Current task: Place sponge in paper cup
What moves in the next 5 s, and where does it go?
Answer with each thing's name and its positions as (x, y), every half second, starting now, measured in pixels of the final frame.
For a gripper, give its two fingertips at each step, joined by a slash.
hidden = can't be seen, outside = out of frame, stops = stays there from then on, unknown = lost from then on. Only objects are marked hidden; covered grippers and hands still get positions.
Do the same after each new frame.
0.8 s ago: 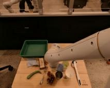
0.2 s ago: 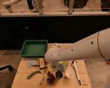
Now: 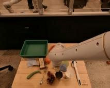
blue sponge: (63, 68) (67, 70) (69, 72) (70, 72) (71, 72) (72, 72) (72, 73) (72, 73) (72, 73) (72, 74) (72, 74)
robot's right gripper: (57, 67)/(57, 70) (62, 68)/(63, 71) (63, 71)/(63, 74) (64, 71)/(64, 74) (65, 71)/(65, 73) (66, 71)/(66, 74) (66, 72)/(66, 74) (66, 72)/(66, 75) (66, 69)/(66, 78) (66, 67)/(67, 80) (66, 67)/(67, 80)

